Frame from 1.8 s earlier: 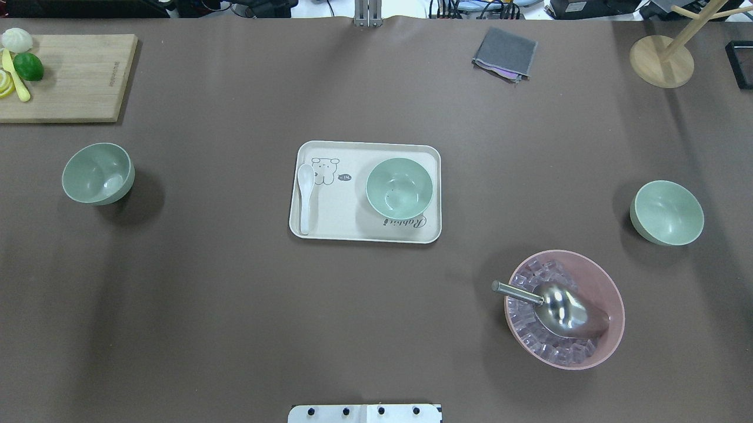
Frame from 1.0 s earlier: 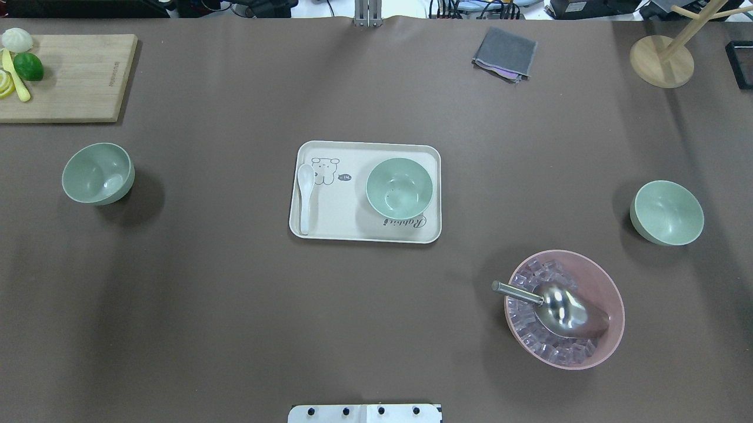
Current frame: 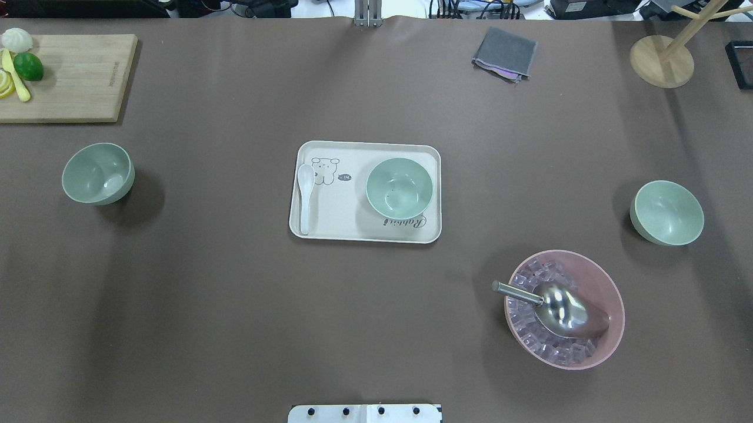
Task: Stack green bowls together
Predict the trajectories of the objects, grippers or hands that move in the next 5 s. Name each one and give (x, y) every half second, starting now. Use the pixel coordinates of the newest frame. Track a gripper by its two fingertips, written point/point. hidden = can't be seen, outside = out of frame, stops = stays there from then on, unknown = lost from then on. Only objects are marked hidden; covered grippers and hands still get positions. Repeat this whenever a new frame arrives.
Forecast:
green bowl: (99, 174) (99, 174) (99, 174) (99, 174) (99, 174) (99, 174) (98, 169) (98, 163) (154, 113) (221, 107) (285, 101)
robot's left gripper: outside outside outside (34, 149)/(72, 152) (55, 154)/(90, 157) (76, 162)/(86, 163) (83, 171)/(85, 172) (77, 157)/(78, 157) (130, 120)/(132, 119) (217, 114)/(219, 114) (262, 112)/(264, 111)
robot's right gripper: outside outside outside outside outside outside outside outside (722, 156)/outside (686, 176)/(728, 175) (675, 198)/(715, 198)

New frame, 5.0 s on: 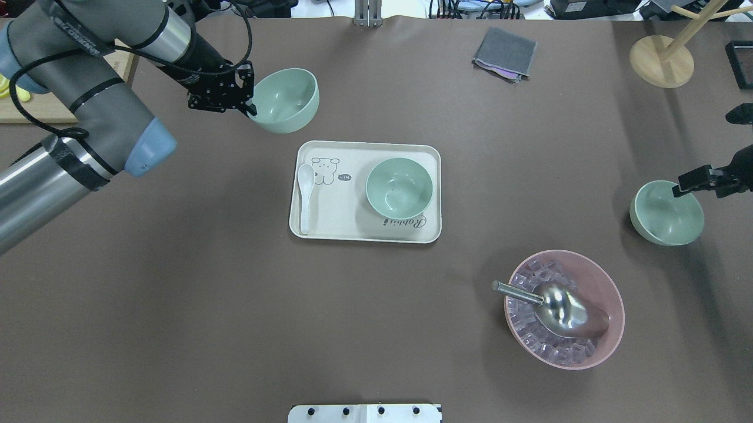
green bowl: (284, 101) (305, 104) (326, 107) (348, 120) (368, 141) (388, 162) (403, 180) (401, 179) (398, 170) stops
green bowl: (667, 213) (665, 212) (663, 211) (662, 203) (662, 190) (659, 180) (655, 172) stops
robot's left gripper: (260, 113)/(262, 112) (272, 111)/(274, 110) (299, 120)/(301, 119) (307, 125)/(309, 124) (336, 156)/(338, 155) (363, 180)/(365, 179) (372, 194)/(374, 193) (370, 190)/(371, 189) (365, 182)/(367, 182) (367, 176)/(369, 175) (369, 177)/(371, 176)
robot's right gripper: (676, 197)/(715, 197) (677, 206)/(709, 207) (689, 210)/(693, 210) (691, 212)/(693, 212) (690, 191)/(692, 191) (686, 179)/(687, 180) (683, 175)/(684, 175) stops

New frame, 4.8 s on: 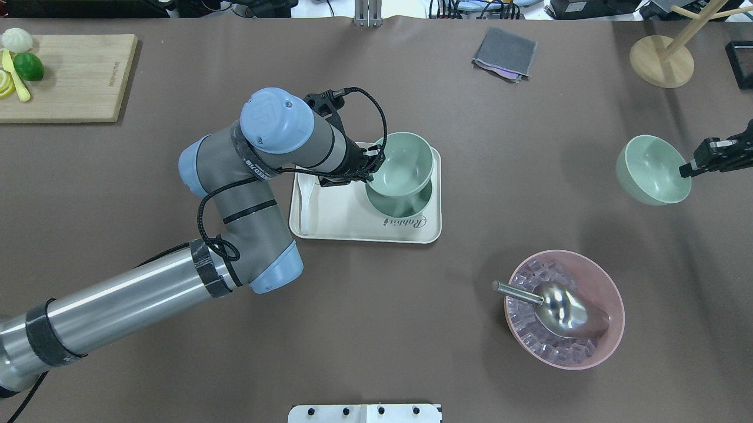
green bowl: (399, 165) (400, 166) (401, 168) (401, 174) (399, 182) stops
green bowl: (653, 169) (654, 169) (655, 169) (654, 167) (652, 163) (609, 159) (538, 157) (467, 154) (427, 159) (415, 171) (407, 181)
robot's left gripper: (368, 177)/(370, 176) (370, 178)/(372, 177) (369, 180)/(371, 179) (369, 182)/(371, 181) (352, 195)/(386, 181) (328, 177)/(369, 159) (273, 163)/(315, 148) (244, 145)/(286, 130) stops
robot's right gripper: (682, 173)/(683, 174) (683, 173)/(685, 173) (684, 173)/(685, 174) (684, 173)/(685, 173) (683, 171)/(685, 171) (662, 145)/(664, 145) (579, 127)/(580, 127) (488, 148)/(489, 148) (454, 166)/(456, 167) (441, 181)/(443, 182) (442, 182)/(443, 182)

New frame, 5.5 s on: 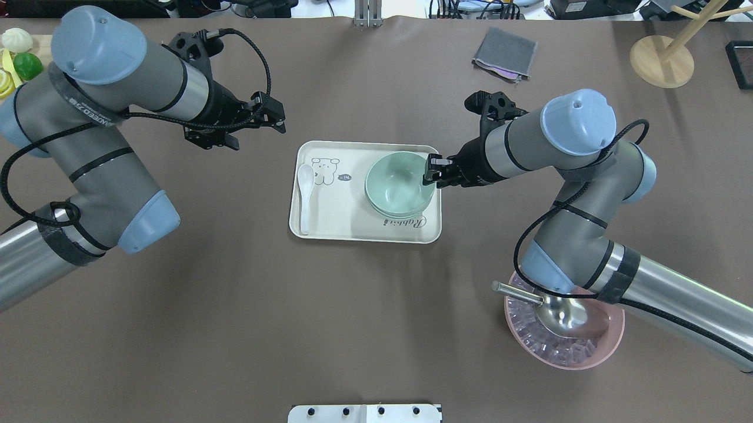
robot's left gripper: (240, 144)/(282, 128) (240, 144)/(282, 128) (232, 136)/(274, 121) (138, 102)/(183, 94) outside/(50, 100) outside outside outside outside outside outside
robot's right gripper: (426, 180)/(437, 182) (412, 166)/(450, 176) (461, 129)/(500, 143) (572, 105)/(615, 106) (686, 126)/(734, 111) outside outside outside outside outside outside

